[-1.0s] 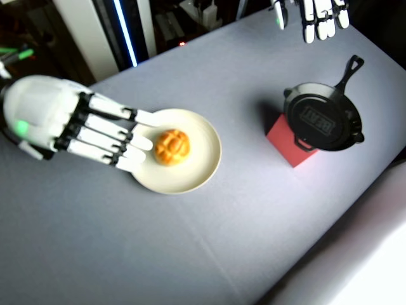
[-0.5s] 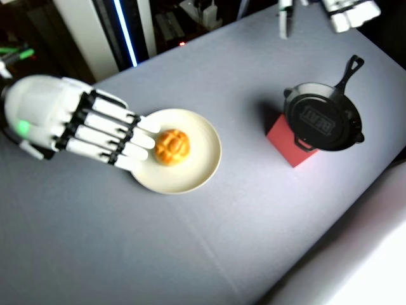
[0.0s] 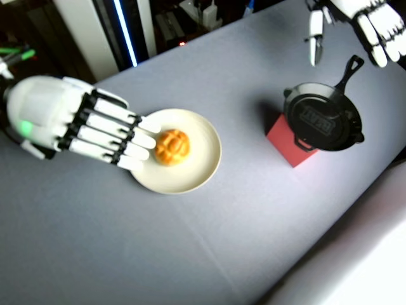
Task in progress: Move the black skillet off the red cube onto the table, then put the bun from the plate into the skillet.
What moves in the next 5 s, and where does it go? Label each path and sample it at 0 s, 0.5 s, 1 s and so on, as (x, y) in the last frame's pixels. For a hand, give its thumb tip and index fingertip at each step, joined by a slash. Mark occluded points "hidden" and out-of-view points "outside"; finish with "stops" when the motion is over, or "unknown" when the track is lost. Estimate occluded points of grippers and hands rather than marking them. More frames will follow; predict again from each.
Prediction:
black skillet: (324, 114) (324, 114) (323, 99) (322, 85) (321, 70) (273, 72) (243, 75) (238, 79) (234, 83) stops
golden bun: (172, 147) (172, 147) (172, 147) (172, 147) (172, 147) (172, 147) (172, 147) (173, 147) (174, 147) hidden (221, 76)
left robot hand: (127, 107)/(159, 129) (128, 108)/(159, 130) (128, 107)/(160, 129) (129, 106)/(161, 129) (130, 105)/(162, 128) (130, 105)/(161, 130) (134, 109)/(165, 134) (147, 121)/(175, 141) (160, 132)/(186, 148) (170, 128)/(193, 134) (207, 77)/(227, 74)
right robot hand: (314, 64)/(383, 65) (315, 89)/(368, 114) (318, 76)/(361, 96) (321, 62)/(354, 78) (324, 49)/(347, 60) (295, 51)/(309, 66) (275, 51)/(286, 69) (268, 49)/(285, 68) (261, 47)/(285, 66) (258, 45)/(285, 65) (270, 32)/(300, 55)

